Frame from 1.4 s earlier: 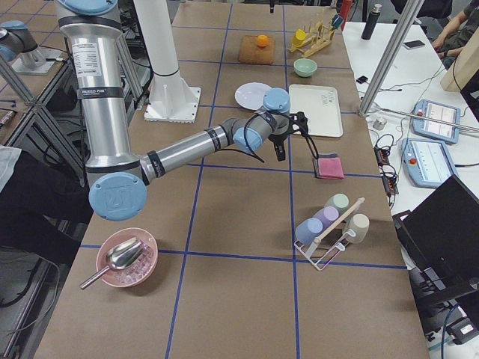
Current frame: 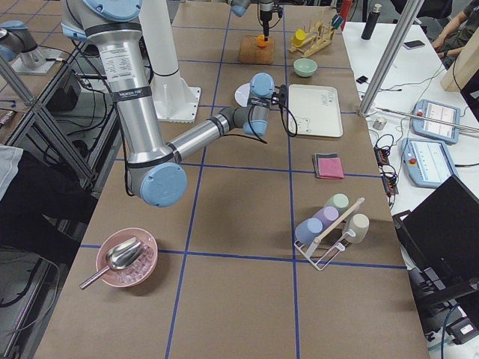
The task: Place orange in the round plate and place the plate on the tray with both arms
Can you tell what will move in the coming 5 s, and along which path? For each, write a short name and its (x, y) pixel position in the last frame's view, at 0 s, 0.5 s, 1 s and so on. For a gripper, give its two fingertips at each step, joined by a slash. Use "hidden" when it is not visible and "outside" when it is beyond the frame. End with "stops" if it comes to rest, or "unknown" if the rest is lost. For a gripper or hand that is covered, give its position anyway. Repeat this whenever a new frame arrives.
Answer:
orange: (262, 41) (262, 41) (263, 42) (264, 42) (264, 47) (261, 63) (258, 80) (256, 91) stops
robot's left gripper: (266, 34)/(267, 41) (265, 37)/(266, 43) (263, 39)/(264, 45) (263, 42)/(264, 47) (265, 47)/(267, 52) (261, 67)/(263, 73) (256, 84)/(259, 91) (257, 84)/(261, 91) (261, 67)/(263, 75) (262, 59)/(264, 67) (263, 57)/(265, 65)
robot's right gripper: (259, 93)/(258, 113) (258, 92)/(257, 112) (258, 92)/(257, 112) (259, 93)/(258, 113) (258, 86)/(257, 105) (259, 91)/(258, 109) (259, 94)/(257, 112) (257, 96)/(255, 113) (253, 99)/(251, 116) (251, 96)/(249, 111) (252, 96)/(252, 100)

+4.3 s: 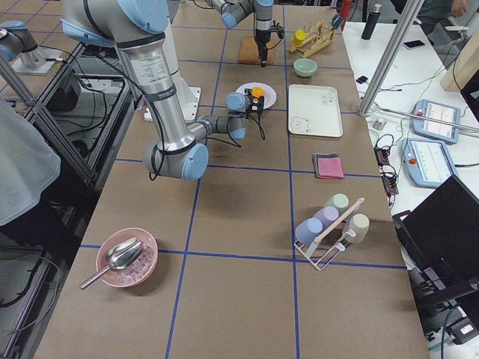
orange: (257, 92) (258, 89) (265, 83) (278, 75) (291, 72) (304, 88) (310, 98) stops
round white plate: (255, 96) (257, 93) (264, 86) (277, 77) (289, 74) (300, 90) (306, 99) stops
robot's left gripper: (262, 60)/(264, 68) (262, 58)/(264, 66) (264, 54)/(266, 62) (267, 42)/(268, 48) (276, 29)/(273, 36) (283, 25)/(280, 33) (286, 23)/(283, 31) (287, 22)/(283, 30) (286, 21)/(283, 29) (284, 18)/(280, 27) (281, 2)/(276, 10)
robot's right gripper: (251, 97)/(249, 113) (251, 96)/(250, 105) (254, 93)/(254, 94) (262, 84)/(261, 85) (281, 77)/(281, 77) (293, 92)/(293, 93) (295, 100)/(295, 101) (296, 100)/(293, 105) (289, 93)/(284, 109) (288, 97)/(286, 113) (285, 127)/(286, 144)

